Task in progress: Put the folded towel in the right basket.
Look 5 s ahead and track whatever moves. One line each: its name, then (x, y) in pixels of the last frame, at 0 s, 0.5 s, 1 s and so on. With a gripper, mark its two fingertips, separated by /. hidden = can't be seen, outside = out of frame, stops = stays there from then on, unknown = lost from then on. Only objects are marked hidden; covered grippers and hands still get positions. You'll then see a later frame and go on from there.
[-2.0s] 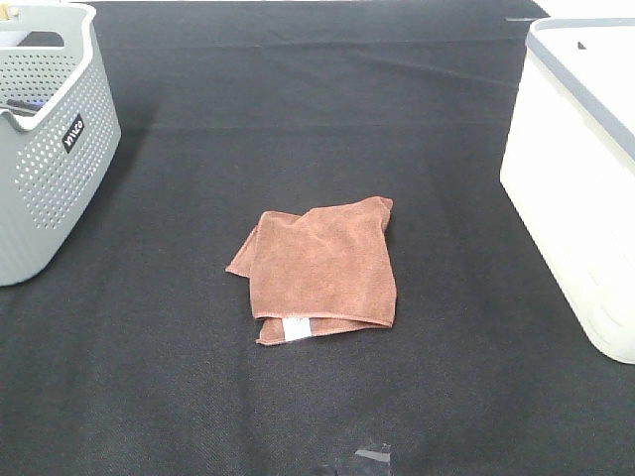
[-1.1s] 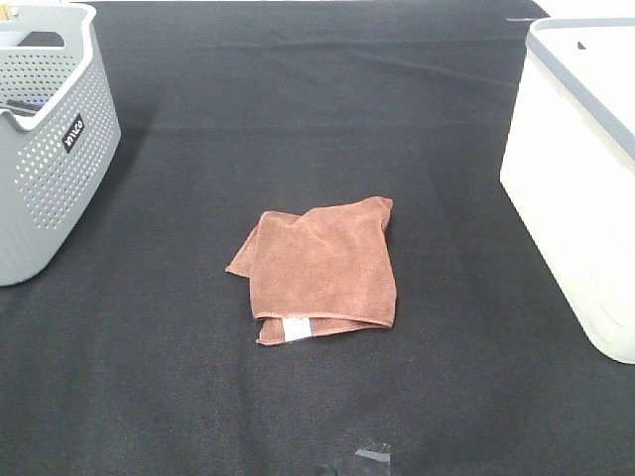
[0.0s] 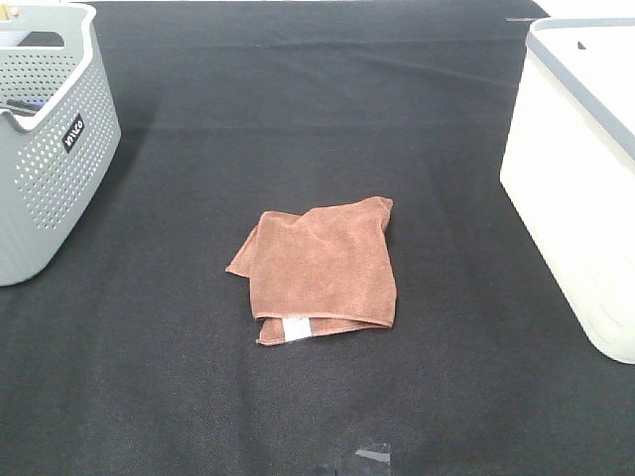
black robot gripper: outside outside outside outside outside outside (451, 169)/(546, 196) (384, 227)/(464, 251) (373, 223)/(444, 252) (368, 230)/(436, 258) (343, 227)/(410, 257)

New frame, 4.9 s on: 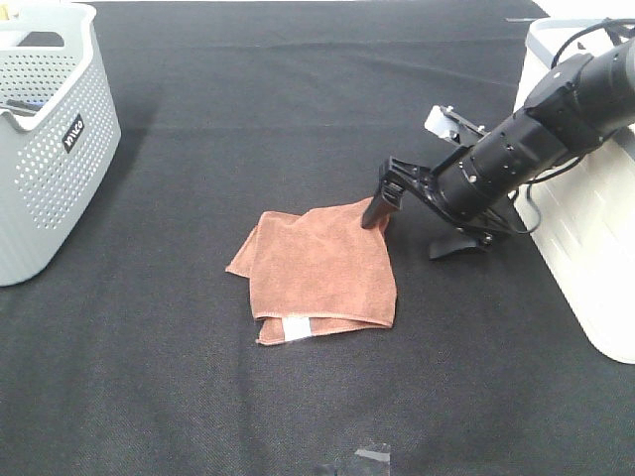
folded brown towel: (319, 270) (312, 274) (305, 283) (301, 288) (415, 77) (598, 25) hidden hidden hidden hidden hidden
black robot gripper: (364, 226)/(431, 257) (285, 228)/(351, 257) (292, 251)/(322, 263) (292, 253)/(300, 257) (404, 30)/(413, 34) outside outside outside outside outside outside

